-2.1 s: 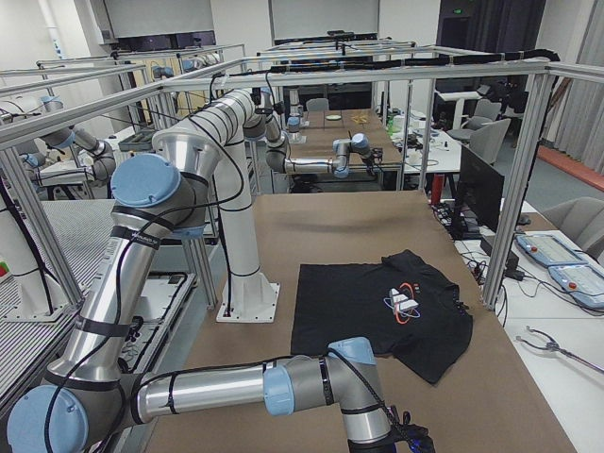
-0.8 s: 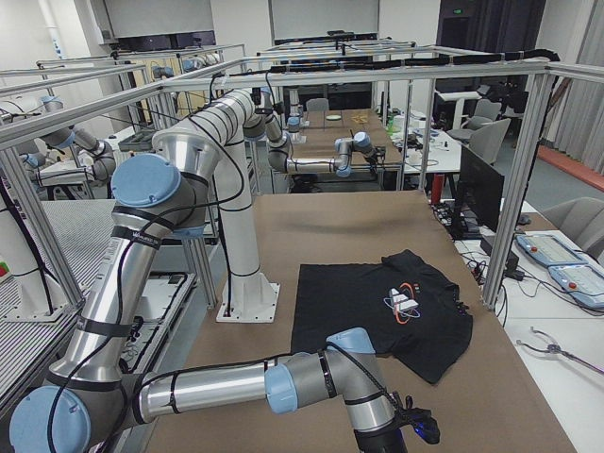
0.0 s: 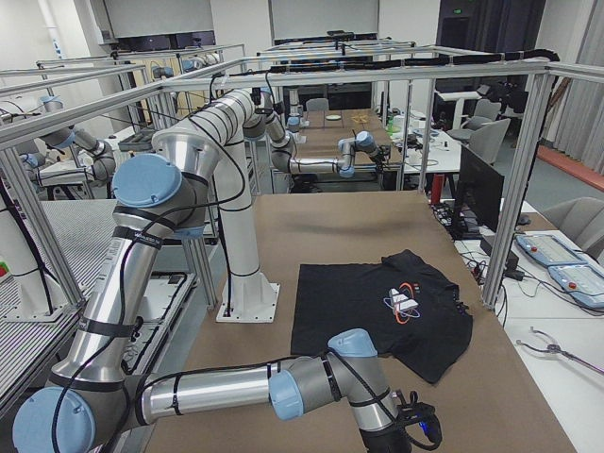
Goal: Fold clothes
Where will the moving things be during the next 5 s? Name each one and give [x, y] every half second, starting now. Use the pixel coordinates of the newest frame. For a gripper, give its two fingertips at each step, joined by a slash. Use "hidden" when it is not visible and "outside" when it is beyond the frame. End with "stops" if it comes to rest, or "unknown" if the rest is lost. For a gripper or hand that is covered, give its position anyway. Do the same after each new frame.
left gripper: [379, 175]/[383, 174] [390, 197]/[396, 196] [396, 218]/[401, 217] [401, 236]/[405, 235] [403, 244]/[406, 243] [404, 252]/[408, 251] [403, 253]/[407, 253] [404, 253]/[406, 253] [408, 248]/[410, 248] [410, 248]/[412, 248] [408, 264]/[410, 264]
right gripper: outside outside outside [435, 407]/[441, 405] [429, 400]/[435, 399] [424, 394]/[429, 393] stops

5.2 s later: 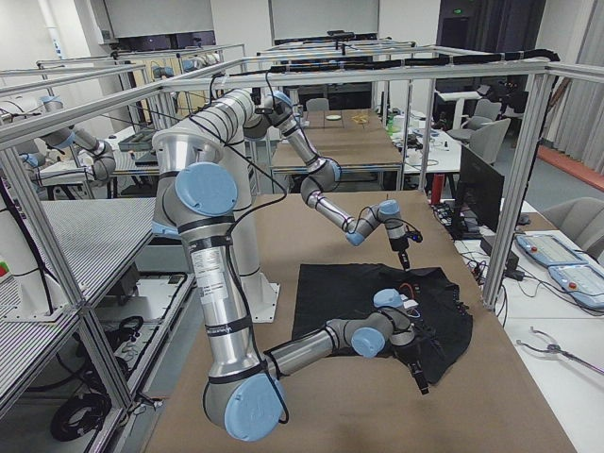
left gripper: [407, 271]/[409, 270] [407, 281]/[410, 280] [408, 288]/[410, 287] [407, 287]/[410, 286] [407, 287]/[410, 286] [408, 285]/[410, 284] [410, 280]/[414, 279] [413, 275]/[417, 273] [415, 269]/[418, 267] [407, 263]/[411, 261] [385, 262]/[388, 261]
right gripper: [423, 394]/[428, 393] [427, 388]/[433, 386] [430, 384]/[436, 381] [430, 383]/[435, 381] [430, 383]/[435, 381] [429, 374]/[433, 373] [424, 346]/[428, 345] [419, 318]/[423, 317] [414, 296]/[418, 295] [401, 303]/[406, 301] [366, 316]/[371, 314]

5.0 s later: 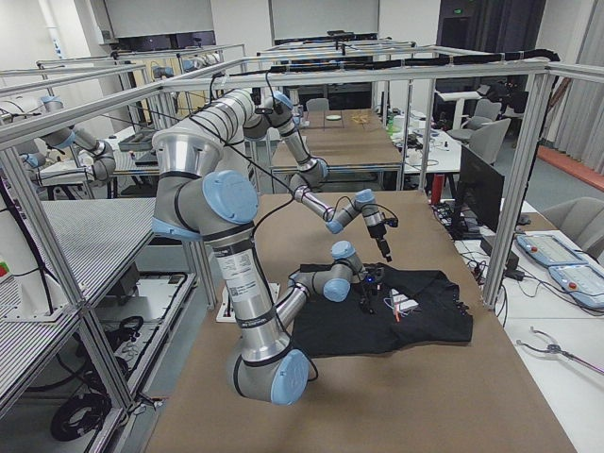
left gripper: [388, 262]/[392, 260] [351, 263]/[354, 261] [313, 263]/[317, 261] [306, 264]/[310, 262] [304, 264]/[307, 262] [302, 264]/[306, 262] [302, 263]/[305, 262] [302, 263]/[305, 262] [302, 262]/[305, 261] [305, 254]/[308, 253] [316, 236]/[319, 236]
right gripper: [369, 315]/[374, 313] [334, 325]/[339, 322] [299, 334]/[304, 331] [293, 337]/[299, 334] [292, 339]/[298, 336] [291, 343]/[296, 340] [290, 348]/[295, 345] [291, 351]/[295, 349] [291, 353]/[294, 351] [293, 345]/[296, 343] [302, 327]/[305, 325]

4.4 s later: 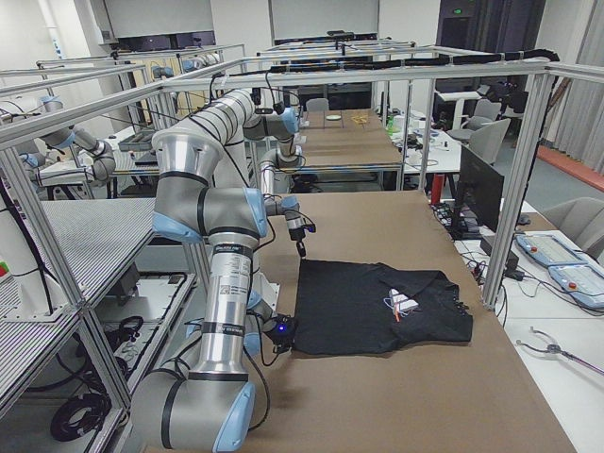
black printed T-shirt: [377, 307] [379, 302] [381, 298] [345, 293] [319, 293] [328, 297] [333, 300] [336, 302] stops
left gripper: [302, 259]/[305, 258] [313, 241]/[316, 240] [324, 223]/[327, 223] [304, 209]/[306, 209] [296, 207]/[299, 208] [325, 218]/[328, 218] [346, 227]/[349, 227] [358, 236]/[361, 236] [367, 245]/[371, 245] [360, 249]/[365, 248] [337, 247]/[341, 246]
right gripper: [291, 350]/[293, 348] [300, 332]/[303, 330] [309, 313]/[312, 312] [285, 301]/[288, 300] [274, 300]/[277, 299] [301, 307]/[304, 306] [323, 315]/[326, 314] [336, 320]/[340, 319] [346, 322]/[351, 321] [350, 322]/[356, 321] [350, 319]/[356, 318]

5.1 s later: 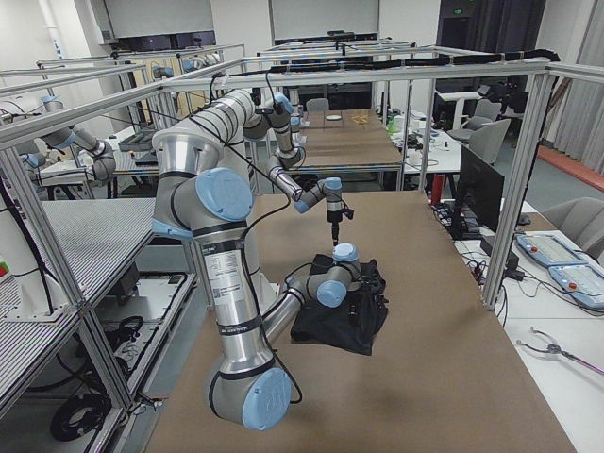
black printed T-shirt: [340, 305] [340, 305] [340, 305] [340, 305] [340, 305] [340, 305] [340, 305] [340, 304] [353, 299] [371, 299] [385, 299]
left gripper: [334, 246]/[338, 245] [330, 251]/[334, 250] [326, 256]/[331, 255] [322, 259]/[327, 258] [318, 257]/[322, 257] [314, 256]/[318, 256] [313, 256]/[316, 256] [318, 252]/[321, 252] [358, 251]/[361, 251] [400, 259]/[403, 259] [429, 266]/[433, 265]

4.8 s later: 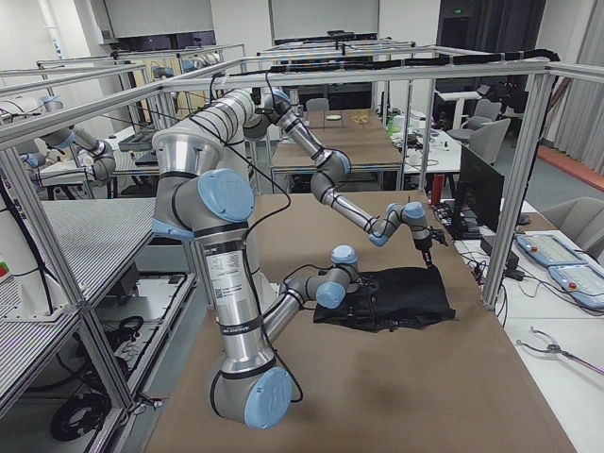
left gripper: [429, 268]/[432, 267] [429, 261]/[433, 260] [429, 255]/[433, 253] [423, 253]/[428, 252] [421, 253]/[426, 252] [419, 254]/[424, 253] [418, 254]/[423, 253] [418, 255]/[423, 253] [417, 256]/[422, 254] [415, 257]/[420, 255] [413, 258]/[417, 257]
right gripper: [348, 318]/[354, 317] [356, 317]/[362, 316] [367, 316]/[372, 315] [393, 315]/[398, 314] [398, 316]/[404, 315] [404, 317]/[409, 316] [405, 320]/[411, 319] [405, 323]/[411, 322] [406, 326]/[411, 325] [384, 321]/[390, 320] [355, 314]/[360, 313]

